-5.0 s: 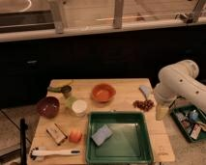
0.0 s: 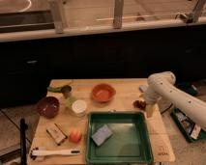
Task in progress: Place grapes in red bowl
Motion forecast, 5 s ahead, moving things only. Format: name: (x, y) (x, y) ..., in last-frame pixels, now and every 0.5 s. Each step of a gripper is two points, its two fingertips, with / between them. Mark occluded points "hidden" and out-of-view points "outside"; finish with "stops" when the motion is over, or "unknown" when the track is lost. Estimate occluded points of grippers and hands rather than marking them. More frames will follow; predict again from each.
bunch of red grapes: (144, 105) (143, 105) (142, 104) (142, 104) (141, 104) (140, 104) (140, 103) (139, 103) (138, 103) stops
robot's right gripper: (148, 117)/(140, 99) (148, 116)/(140, 99) (147, 116)/(139, 99) (146, 116)/(139, 100) (145, 116)/(138, 101) (144, 115)/(138, 103) (143, 110)/(141, 105) (144, 105)/(143, 103) (143, 102)/(143, 100) (137, 100)/(136, 99) (133, 101)/(132, 100)

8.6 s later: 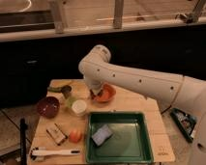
bunch of red grapes: (97, 93) (87, 92) (81, 91) (81, 90) (87, 87) (93, 84) (98, 85) (100, 85) (101, 86) (102, 87) (103, 87)
robot's right gripper: (92, 93)/(91, 92) (84, 93)/(82, 92) (78, 92)/(76, 92) (77, 91)/(75, 90) (83, 87)/(82, 86) (90, 85)/(88, 84) (95, 85)/(93, 84) (97, 86)/(96, 85) (99, 86)/(98, 85) (103, 89)/(96, 82) (107, 92)/(92, 79)

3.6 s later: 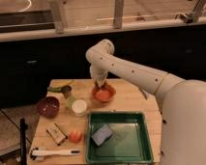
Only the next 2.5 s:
bunch of red grapes: (101, 85) (102, 86) (102, 87) (103, 88) (102, 91) (102, 94)
robot's right gripper: (97, 86)/(96, 85) (99, 86)/(98, 85) (104, 89)/(95, 81) (107, 92)/(92, 79) stops

